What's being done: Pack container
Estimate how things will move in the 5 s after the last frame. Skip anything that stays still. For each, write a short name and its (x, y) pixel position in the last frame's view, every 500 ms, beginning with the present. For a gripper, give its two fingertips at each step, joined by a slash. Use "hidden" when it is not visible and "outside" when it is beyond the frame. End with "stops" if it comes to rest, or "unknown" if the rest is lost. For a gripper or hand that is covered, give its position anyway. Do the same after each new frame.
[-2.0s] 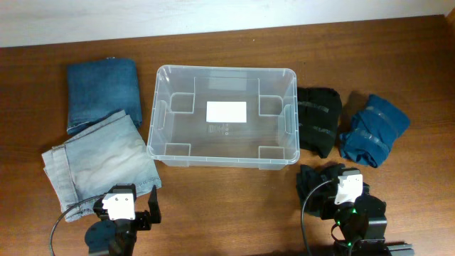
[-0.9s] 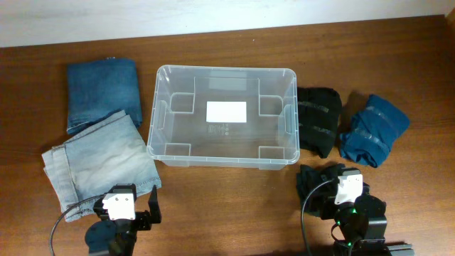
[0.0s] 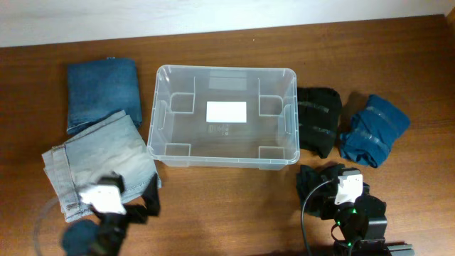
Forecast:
light blue folded jeans: (102, 166) (102, 166) (102, 166) (102, 166) (104, 165) (111, 159) (116, 157) (96, 149) (94, 73) (232, 65) (255, 88)
left gripper: (114, 171)/(156, 173) (65, 107)/(110, 124) (21, 151)/(48, 164) (38, 169)/(65, 178) (53, 178)/(75, 184) (74, 178)/(83, 180) (86, 180)/(91, 181) (60, 155)/(64, 156) (84, 78)/(89, 81) (223, 62)/(227, 65) (247, 78)/(251, 81)

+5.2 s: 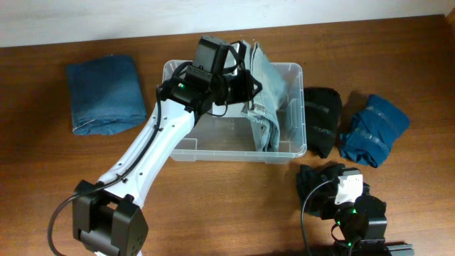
light blue folded jeans: (264, 97) (249, 106) (234, 114) stops
dark blue folded jeans: (105, 95) (105, 95) (105, 95) (105, 95) (105, 95) (107, 98) (112, 105) (132, 86) (198, 76) (229, 95) (257, 99)
left gripper: (257, 84)/(261, 87) (192, 79)/(202, 89) (127, 75)/(144, 91) (74, 97)/(94, 110) (63, 107)/(81, 116) (76, 110)/(88, 116) (87, 124)/(91, 125) (113, 88)/(117, 90) (186, 78)/(190, 81) (223, 91)/(226, 95) (252, 95)/(255, 99)

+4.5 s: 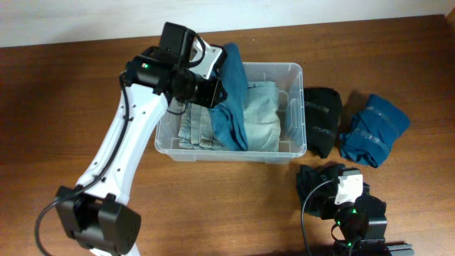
dark blue folded jeans: (229, 97) (259, 99) (260, 102) (229, 108) (212, 112) (209, 113) (208, 116) stops
left gripper: (223, 92)/(227, 96) (254, 96)/(257, 99) (255, 91)/(257, 101) (223, 76)/(222, 101) (184, 69)/(190, 91) (204, 65)/(208, 87) (213, 61)/(217, 85) (186, 56)/(196, 75) (122, 53)/(137, 58) (107, 60)/(119, 61) (107, 60)/(119, 61)
right gripper: (313, 171)/(351, 171) (313, 171)/(351, 171) (313, 171)/(351, 171) (313, 171)/(351, 171) (313, 171)/(351, 171) (313, 171)/(351, 171) (313, 171)/(351, 171) (312, 171)/(351, 171) (310, 170)/(348, 165) (307, 164)/(344, 156) (316, 134)/(339, 113)

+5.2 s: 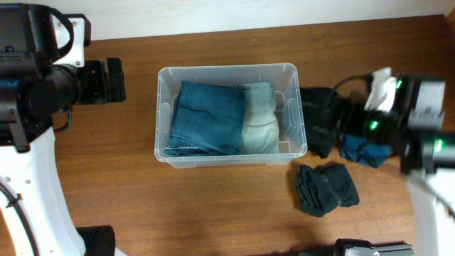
blue taped clothing bundle: (374, 132) (374, 132) (372, 131) (375, 123) (342, 95) (295, 93) (265, 112) stops
right gripper: (321, 121)/(337, 92) (378, 145)/(376, 114) (393, 148)/(388, 124) (392, 137)/(392, 123) (354, 113)/(356, 105) (299, 103)/(302, 96) (271, 104)/(271, 94) (319, 103)/(305, 80) (374, 118)/(352, 96) (347, 120)/(336, 103) (325, 119)/(325, 106)

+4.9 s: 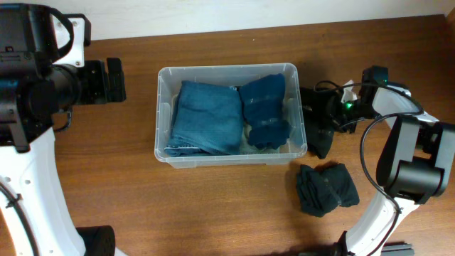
black taped clothing bundle: (318, 121) (328, 103) (285, 100) (240, 105) (240, 111) stops
dark grey taped clothing bundle: (326, 189) (326, 189) (326, 189) (326, 189) (326, 189) (326, 189) (325, 189) (322, 186) (307, 152) (274, 77) (213, 108)
right gripper: (325, 122)/(324, 108) (326, 105)/(327, 96) (280, 103)/(281, 95) (238, 108)/(238, 99) (269, 118)/(265, 99) (333, 149)/(312, 126) (343, 186)/(326, 164) (321, 198)/(319, 181) (307, 164)/(307, 153) (274, 99)/(275, 89) (217, 122)/(216, 111)

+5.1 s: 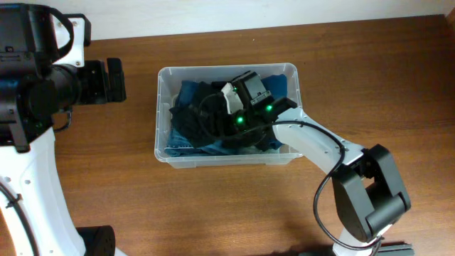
left gripper: (107, 60)/(119, 61) (107, 60)/(119, 61) (107, 60)/(119, 61) (107, 60)/(119, 61) (107, 60)/(119, 61) (107, 60)/(119, 61) (93, 61)/(117, 62) (71, 64)/(112, 64) (49, 66)/(108, 66) (84, 148)/(136, 148) (109, 181)/(152, 180)
right gripper: (206, 127)/(205, 115) (231, 139)/(230, 107) (271, 135)/(306, 114) (320, 146)/(362, 141) (335, 156)/(378, 158) (321, 165)/(360, 166) (315, 169)/(353, 169) stops

